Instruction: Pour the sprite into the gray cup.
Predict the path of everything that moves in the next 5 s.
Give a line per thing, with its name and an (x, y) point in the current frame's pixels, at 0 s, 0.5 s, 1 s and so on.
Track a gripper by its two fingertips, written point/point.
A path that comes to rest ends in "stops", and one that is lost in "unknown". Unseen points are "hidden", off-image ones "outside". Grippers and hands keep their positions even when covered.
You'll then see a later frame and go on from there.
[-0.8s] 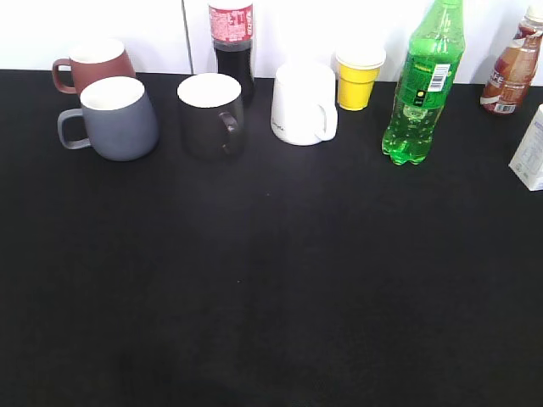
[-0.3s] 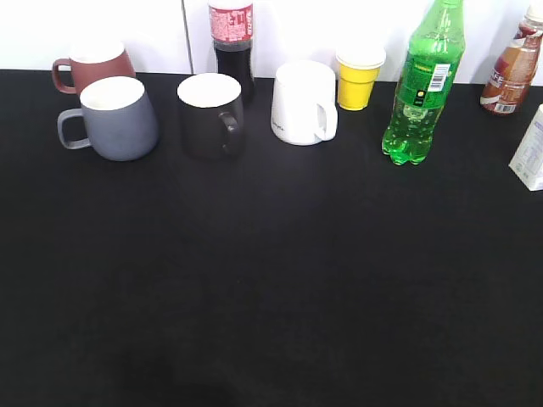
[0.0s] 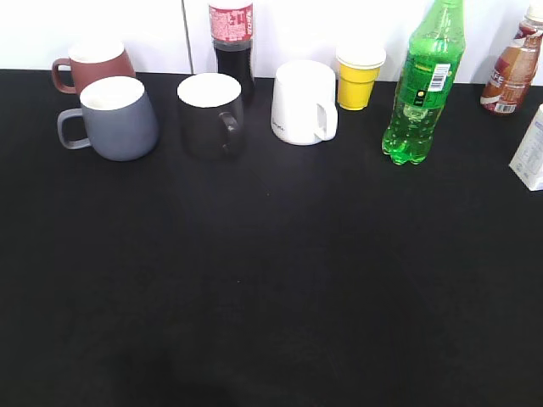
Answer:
gray mug: (115, 119) (113, 119) (87, 115) (62, 118) (64, 131) (76, 137) (78, 138) (122, 164) (158, 195) (163, 197) (163, 194)
green Sprite bottle: (424, 82) (424, 82) (424, 82) (424, 82) (424, 82) (424, 82) (419, 82) (345, 63) (287, 88) (284, 86) (285, 77)
robot's left gripper: outside (22, 142)/(61, 147) (72, 122)/(77, 122) (5, 104)/(10, 105) (31, 115)/(36, 116) (31, 115)/(36, 116) (35, 117)/(41, 119) (71, 127)/(76, 129) (128, 153)/(132, 156) (131, 152)/(135, 155) (131, 142)/(136, 145)
robot's right gripper: outside outside outside outside outside (406, 120)/(459, 117) (383, 96)/(423, 97) (334, 59)/(369, 40) (294, 118)/(304, 76) (303, 66)/(308, 21) (304, 55)/(308, 11)

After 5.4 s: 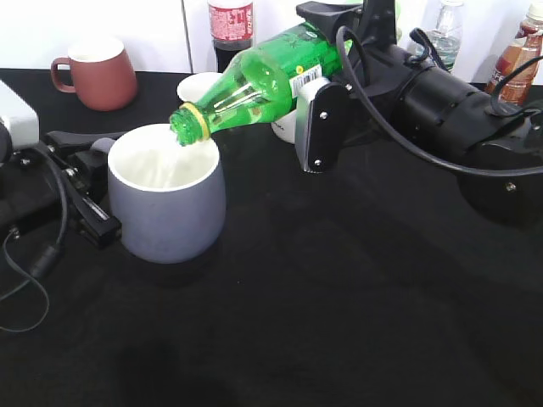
gray mug: (164, 192) (163, 195) (148, 173) (107, 128) (116, 118) (120, 114) stops
green Sprite bottle: (283, 72) (279, 66) (345, 54) (453, 90) (439, 87) (420, 82) (411, 80) stops
robot's left gripper: (131, 144)/(136, 147) (132, 146)/(136, 149) (91, 127)/(97, 129) (67, 118)/(71, 119) (56, 133)/(74, 135) (2, 116)/(23, 118) outside/(16, 113) outside outside stops
robot's right gripper: (305, 52)/(307, 8) (302, 54)/(311, 8) (289, 75)/(323, 61) (403, 105)/(439, 103) (408, 98)/(446, 96) (386, 93)/(418, 93) (388, 128)/(437, 126) (501, 264)/outside outside stops

